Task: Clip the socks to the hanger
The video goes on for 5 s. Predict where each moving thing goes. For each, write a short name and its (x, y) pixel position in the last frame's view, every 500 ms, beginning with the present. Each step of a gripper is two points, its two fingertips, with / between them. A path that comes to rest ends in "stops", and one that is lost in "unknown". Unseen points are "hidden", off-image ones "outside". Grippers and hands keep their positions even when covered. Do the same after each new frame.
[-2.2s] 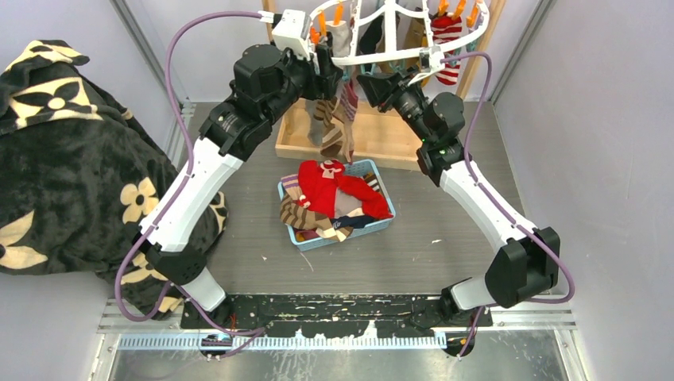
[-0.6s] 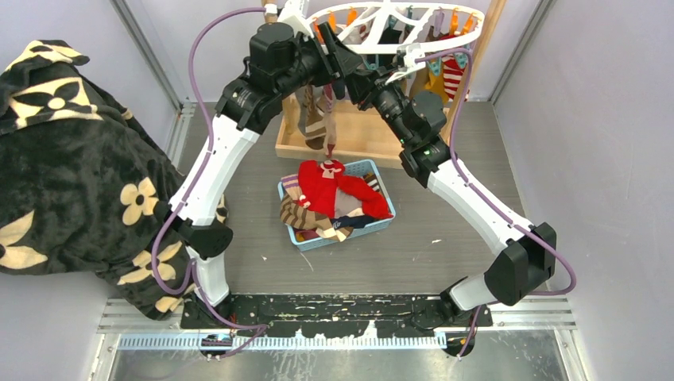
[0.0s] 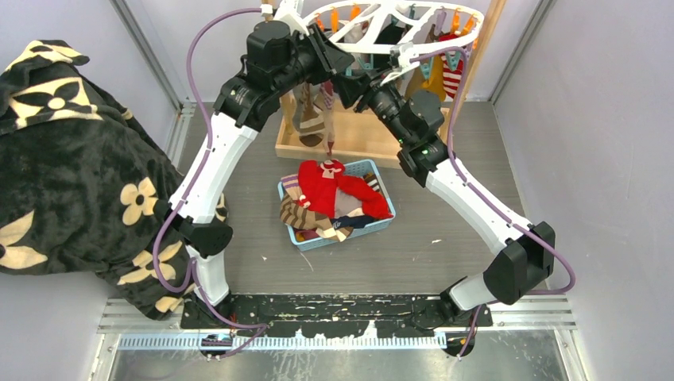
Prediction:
red sock: (361, 193) (361, 193) (361, 193) (361, 193) (361, 193) (361, 191) (360, 186) (357, 188) (349, 188) (341, 185) (341, 184)
robot's right gripper: (331, 76)/(343, 71) (344, 106)/(362, 98) (358, 155)/(373, 149) (339, 190)/(355, 184) (343, 191)/(357, 183) (356, 183)/(356, 183) (344, 162)/(344, 162) (347, 174)/(347, 174) (311, 171)/(325, 164) (344, 179)/(361, 176) (353, 210)/(370, 217)

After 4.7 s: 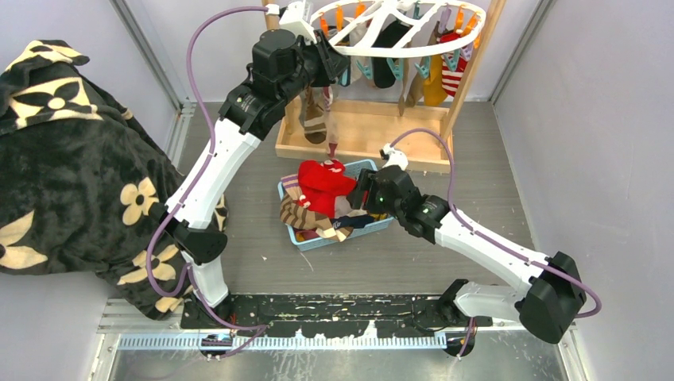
red sock: (339, 184) (343, 184) (344, 184) (343, 184) (346, 179) (349, 180) (352, 189) (358, 191) stops
robot's right gripper: (349, 197)/(367, 199) (355, 207)/(369, 217) (360, 194)/(369, 203) (359, 190)/(367, 200) (366, 184)/(369, 187) (379, 180)/(381, 181) (385, 189)/(397, 195) (388, 196)/(402, 207) (390, 205)/(401, 217) (386, 199)/(393, 210) (393, 200)/(397, 205)

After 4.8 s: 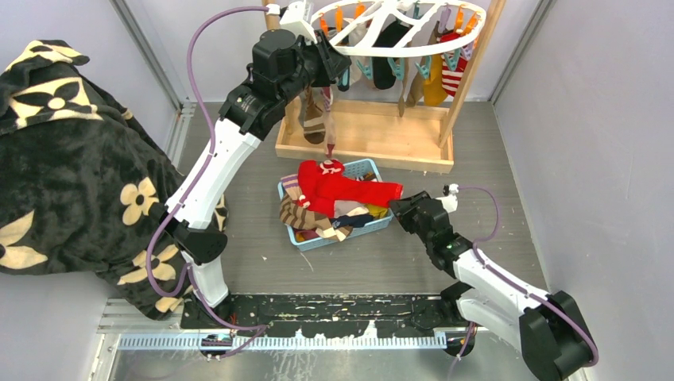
red sock: (360, 190) (360, 190) (360, 189) (361, 177) (376, 155) (358, 139) (349, 131) (346, 130) stops
robot's left gripper: (342, 61)/(348, 60) (342, 61)/(348, 60) (342, 61)/(348, 61) (343, 64)/(348, 63) (344, 63)/(350, 63) (345, 63)/(351, 63) (349, 64)/(355, 65) (354, 68)/(360, 69) stops
robot's right gripper: (391, 202)/(395, 207) (393, 199)/(396, 204) (392, 195)/(396, 200) (391, 172)/(391, 172) (375, 137)/(375, 137) (357, 131)/(357, 131) (354, 111)/(355, 111) (351, 105)/(351, 105) (355, 115)/(356, 115) (356, 113)/(356, 113) (352, 107)/(352, 107)

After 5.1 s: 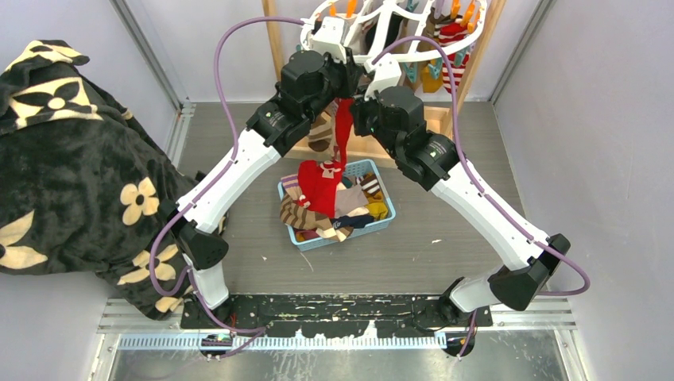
red sock: (343, 127) (342, 125) (340, 123) (339, 121) (342, 119) (343, 118) (356, 107) (354, 108) (356, 102) (353, 107) (355, 108)
robot's left gripper: (355, 68)/(361, 69) (354, 67)/(360, 68) (352, 64)/(359, 65) (349, 60)/(356, 61) (341, 62)/(359, 65) (318, 63)/(356, 69) (300, 72)/(339, 78) (309, 85)/(340, 91) (316, 90)/(344, 97) (316, 92)/(344, 98) (338, 81)/(357, 86)
robot's right gripper: (352, 107)/(352, 107) (351, 104)/(351, 104) (349, 100)/(349, 100) (348, 94)/(349, 94) (352, 89)/(352, 89) (347, 93)/(355, 92) (348, 107)/(372, 103) (397, 103)/(413, 103) (375, 94)/(391, 92) (376, 103)/(390, 102) (386, 110)/(401, 110)

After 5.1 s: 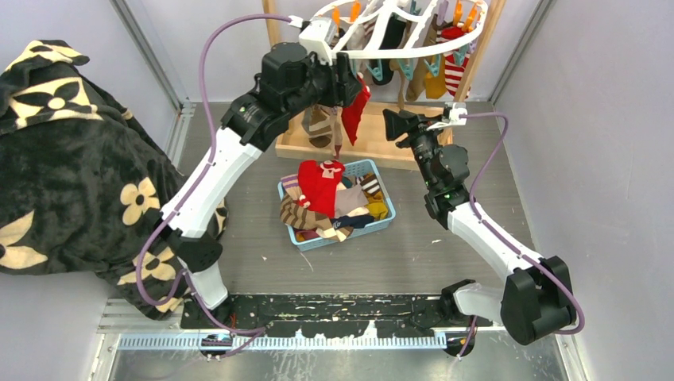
red sock: (355, 108) (353, 106) (356, 107) (357, 106) (357, 104) (357, 105) (357, 105) (357, 104) (352, 104) (345, 104) (338, 105)
robot's left gripper: (341, 81)/(360, 85) (328, 72)/(348, 75) (318, 63)/(339, 65) (316, 66)/(336, 67) (312, 64)/(333, 65) (312, 63)/(333, 65) (311, 64)/(332, 66) (309, 61)/(331, 63) (308, 60)/(330, 62) (319, 71)/(352, 73) (342, 74)/(366, 74)
robot's right gripper: (387, 109)/(401, 110) (387, 107)/(401, 108) (384, 107)/(398, 107) (373, 91)/(387, 89) (377, 78)/(389, 75) (377, 73)/(383, 67) (378, 72)/(382, 68) (375, 74)/(381, 69) (373, 73)/(375, 71) (357, 74)/(360, 72) (348, 72)/(351, 71)

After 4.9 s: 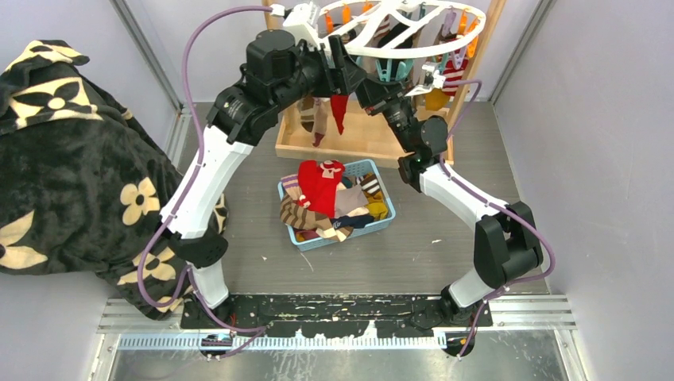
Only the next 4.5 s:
robot's left gripper: (339, 73)/(364, 72) (344, 68)/(364, 67) (345, 64)/(363, 62) (345, 58)/(354, 57) (346, 59)/(352, 59) stops
robot's right gripper: (349, 72)/(352, 71) (347, 73)/(350, 71) (345, 71)/(348, 70) (343, 72)/(346, 70) (341, 89)/(354, 82) (355, 142)/(370, 134) (325, 191)/(340, 186) (333, 180)/(348, 177) (322, 214)/(335, 204) (305, 231)/(316, 220)

